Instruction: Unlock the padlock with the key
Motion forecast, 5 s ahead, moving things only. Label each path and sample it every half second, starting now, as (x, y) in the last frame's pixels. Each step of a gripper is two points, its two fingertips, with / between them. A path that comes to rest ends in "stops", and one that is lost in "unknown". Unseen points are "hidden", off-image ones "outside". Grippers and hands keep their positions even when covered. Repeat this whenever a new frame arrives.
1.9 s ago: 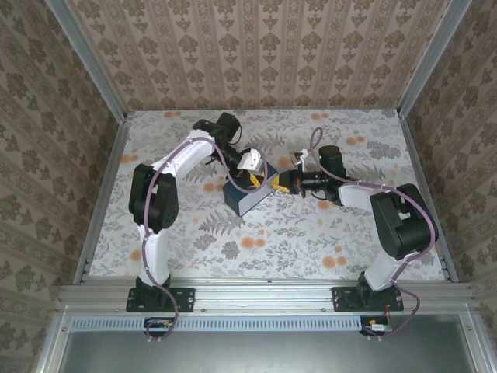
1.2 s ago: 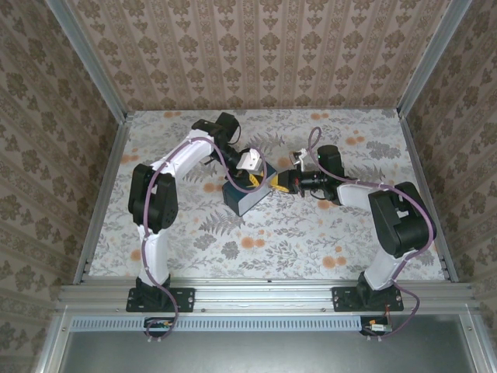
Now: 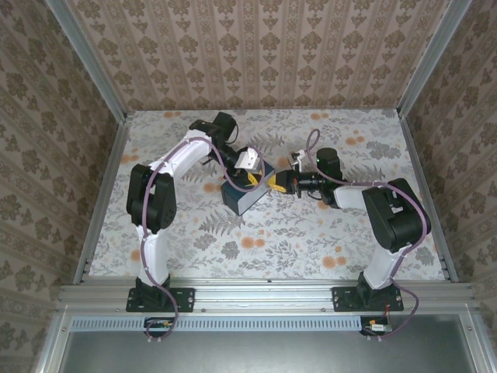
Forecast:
robot's right gripper: (268, 183)/(268, 183) (267, 181)/(267, 181) (270, 183)/(270, 183) (271, 181)/(271, 181) (269, 185)/(269, 185) (269, 183)/(269, 183) (267, 183)/(267, 183) (265, 183)/(265, 183) (261, 183)/(261, 183) (258, 179)/(258, 179) (257, 177)/(257, 178)

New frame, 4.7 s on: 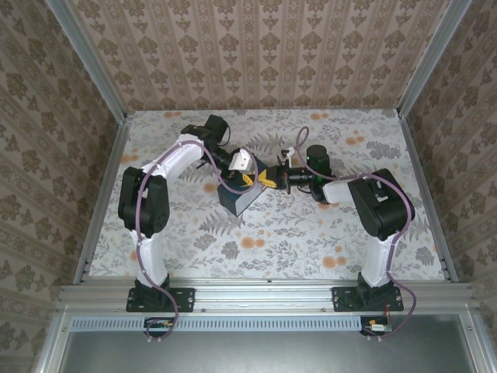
robot's left gripper: (256, 177)/(253, 183) (258, 178)/(256, 183) (258, 176)/(256, 181) (257, 177)/(254, 183) (256, 177)/(254, 182) (256, 177)/(254, 182) (255, 179)/(253, 184) (244, 154)/(243, 165) (221, 132)/(229, 137) (212, 141)/(221, 143) (218, 150)/(226, 153)
robot's right gripper: (258, 179)/(258, 179) (262, 176)/(265, 179) (274, 184)/(279, 181) (261, 185)/(266, 176) (260, 183)/(264, 175) (259, 182)/(260, 180) (259, 184)/(259, 184) (265, 183)/(272, 176) (242, 195)/(248, 182) (245, 192)/(249, 179) (249, 182)/(251, 172)

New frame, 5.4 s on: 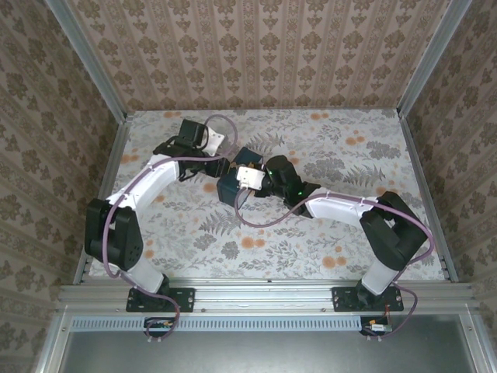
small black padlock: (245, 171) (247, 168) (251, 167) (252, 167) (252, 167) (250, 166) (263, 169) (301, 183) (308, 186) (308, 186) hidden
small silver keys on ring: hidden hidden (258, 180) hidden hidden (262, 180) (274, 185) (301, 193) (306, 195) (306, 196) hidden
robot's left gripper: (219, 165)/(227, 168) (223, 170)/(230, 173) (229, 172)/(235, 173) (231, 174)/(237, 175) (231, 174)/(237, 175) (232, 174)/(237, 175) (234, 176)/(239, 176) (233, 176)/(239, 177) (231, 174)/(238, 175) (233, 176)/(240, 177) (229, 171)/(236, 172)
robot's right gripper: (247, 176)/(250, 168) (252, 164)/(252, 163) (254, 163)/(255, 163) (252, 166)/(254, 165) (248, 170)/(253, 169) (250, 168)/(252, 168) (251, 162)/(252, 162) (299, 166)/(301, 167) (303, 186)/(314, 190) (271, 173)/(278, 173) (250, 179)/(255, 180)

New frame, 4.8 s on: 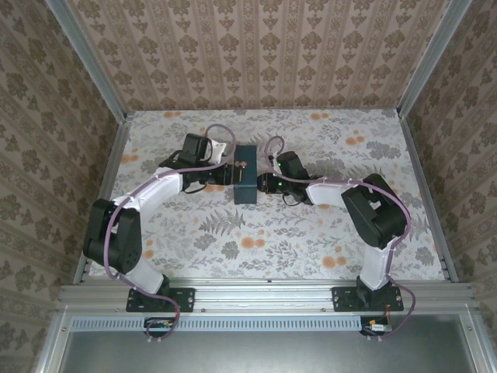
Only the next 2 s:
dark blue tin box with painted lid: (245, 174) (231, 172) (236, 172) stops
robot's left gripper: (234, 176)/(241, 177) (231, 168)/(238, 169) (235, 169)/(242, 170) (220, 163)/(232, 163) (154, 181)/(181, 182)
robot's right gripper: (257, 183)/(262, 183) (244, 182)/(250, 183) (254, 184)/(261, 184) (264, 179)/(274, 178) (324, 164)/(352, 166)

